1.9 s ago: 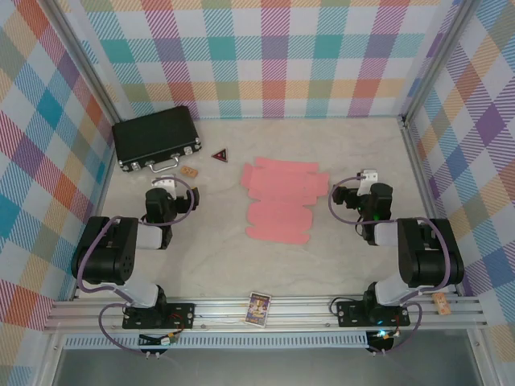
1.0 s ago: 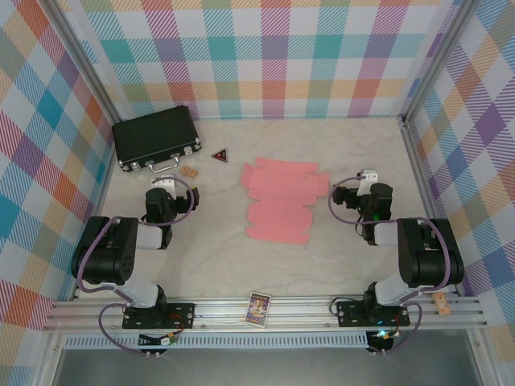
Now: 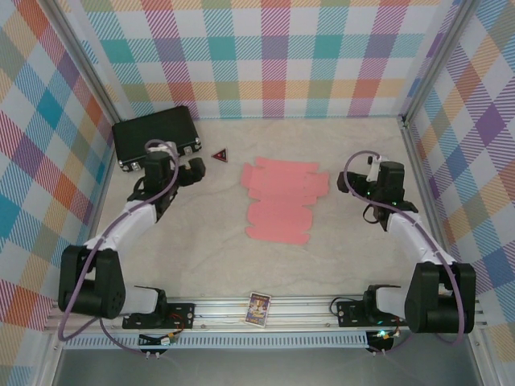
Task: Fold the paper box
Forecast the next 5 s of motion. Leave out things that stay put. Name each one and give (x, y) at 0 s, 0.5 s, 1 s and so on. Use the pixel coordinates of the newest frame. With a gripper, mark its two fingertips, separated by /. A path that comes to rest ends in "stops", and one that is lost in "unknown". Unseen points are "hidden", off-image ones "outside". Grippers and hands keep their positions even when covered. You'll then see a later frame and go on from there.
robot's left gripper: (173, 170)/(198, 163) (221, 166)/(241, 163) (241, 149)/(254, 147) (249, 150)/(261, 148) (253, 158)/(263, 155) (257, 159)/(265, 157) (257, 157)/(266, 154) (255, 155)/(265, 154) (259, 162)/(267, 160) (265, 163)/(271, 161) (268, 162)/(277, 160)
robot's right gripper: (344, 176)/(370, 181) (326, 172)/(345, 179) (318, 156)/(330, 161) (313, 158)/(323, 162) (311, 163)/(320, 167) (311, 166)/(319, 170) (309, 166)/(317, 170) (309, 165)/(317, 168) (308, 164)/(316, 168) (305, 164)/(312, 168) (303, 164)/(310, 167)

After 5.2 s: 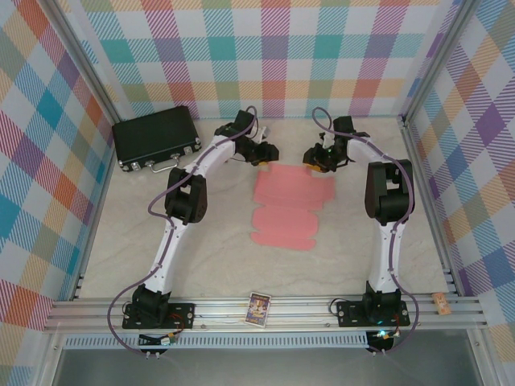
robot's left gripper: (270, 162)/(278, 160) (275, 164)/(283, 162) (273, 164)/(283, 162) (259, 146)/(273, 145) (232, 172)/(250, 171) (237, 194)/(255, 190) (248, 201)/(260, 197) (257, 200)/(265, 197) (260, 199)/(267, 196) (267, 200)/(275, 197) (267, 202)/(276, 199)
robot's right gripper: (303, 163)/(310, 167) (303, 163)/(309, 167) (303, 163)/(310, 167) (309, 150)/(320, 154) (319, 184)/(332, 189) (319, 199)/(330, 203) (318, 199)/(327, 203) (316, 200)/(322, 203) (313, 199)/(319, 202) (307, 199)/(313, 203) (301, 200)/(308, 203)

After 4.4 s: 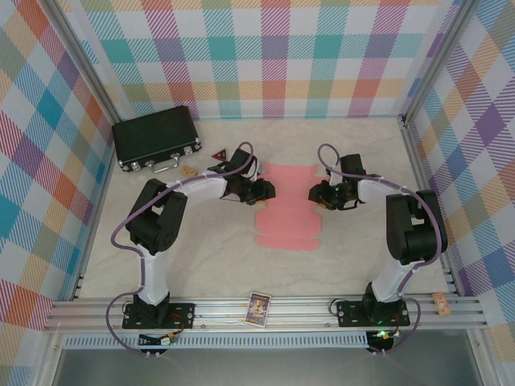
robot's left gripper: (266, 200)/(274, 197) (267, 202)/(276, 199) (268, 201)/(276, 198) (260, 194)/(272, 192) (267, 210)/(275, 210) (270, 231)/(272, 231) (255, 231)/(255, 231) (247, 226)/(247, 226) stops
robot's right gripper: (308, 199)/(315, 202) (302, 199)/(309, 203) (300, 200)/(307, 204) (309, 188)/(320, 191) (312, 151)/(324, 152) (305, 155)/(317, 154) (303, 160)/(314, 157) (300, 169)/(311, 166) (296, 174)/(305, 172) (294, 178)/(302, 176) (295, 177)/(301, 175)

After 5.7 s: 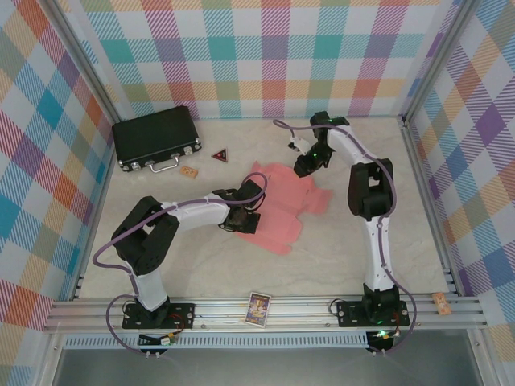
pink paper box blank: (281, 205) (281, 204) (284, 198) (289, 190) (291, 182) (291, 179) (290, 179) (289, 179) (288, 180) (287, 180) (284, 180)
robot's left gripper: (246, 226)/(246, 226) (246, 226)/(246, 226) (253, 223)/(254, 223) (261, 214)/(261, 214) (264, 202)/(264, 202) (267, 197)/(267, 197) (269, 196)/(269, 196) (269, 196)/(269, 196) (265, 199)/(267, 199) (259, 202)/(264, 201) (238, 193)/(246, 190)
robot's right gripper: (297, 176)/(300, 174) (299, 174)/(299, 174) (299, 163)/(299, 162) (302, 156)/(302, 156) (300, 154)/(301, 154) (297, 157)/(298, 156) (297, 160)/(297, 160) (296, 161)/(296, 160) (296, 161)/(296, 161) (295, 159)/(295, 159) (294, 157)/(294, 157)

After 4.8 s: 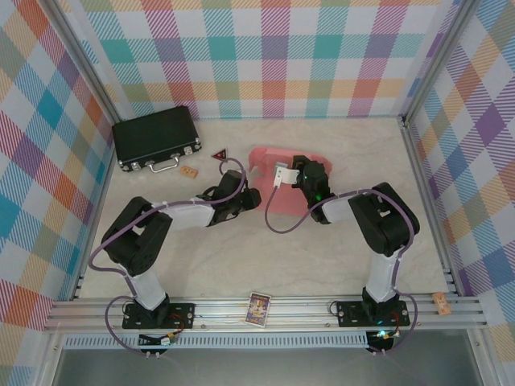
pink paper box blank: (286, 179) (280, 181) (275, 183) (274, 184) (274, 185) (274, 185) (274, 185) (274, 184) (274, 184) stops
robot's left gripper: (249, 198)/(256, 196) (213, 183)/(220, 179) (207, 158)/(215, 154) (222, 165)/(231, 162) (228, 174)/(236, 172) (228, 172)/(236, 169) (237, 175)/(246, 173) (243, 174)/(250, 173) (244, 179)/(252, 178) (247, 174)/(256, 174) (249, 168)/(256, 168)
robot's right gripper: (295, 157)/(295, 157) (288, 159)/(289, 158) (280, 164)/(280, 163) stops

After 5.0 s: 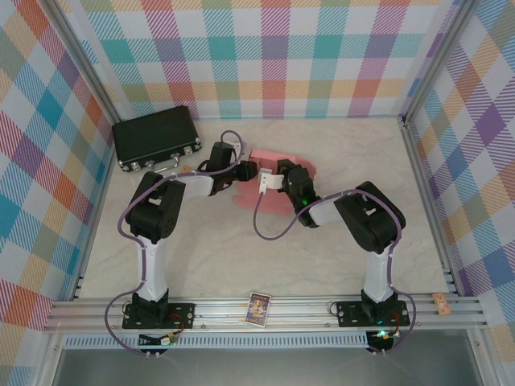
pink paper box blank: (273, 180) (273, 179) (272, 179) (269, 179) (263, 185) (255, 192) (254, 197) (254, 199) (252, 200) stops
robot's left gripper: (249, 168)/(256, 168) (250, 167)/(257, 167) (251, 167)/(254, 167) (250, 169)/(251, 169) (240, 175)/(240, 175) (233, 181)/(233, 181) (230, 186)/(231, 186) (230, 189)/(231, 189) stops
robot's right gripper: (279, 161)/(279, 161) (279, 162)/(279, 162) (277, 161)/(277, 161) (274, 162)/(275, 160) (273, 175)/(279, 160) (288, 162)/(304, 148) (308, 167)/(322, 160) (298, 172)/(309, 167) (286, 183)/(296, 177) (282, 189)/(290, 183) (284, 189)/(293, 183)

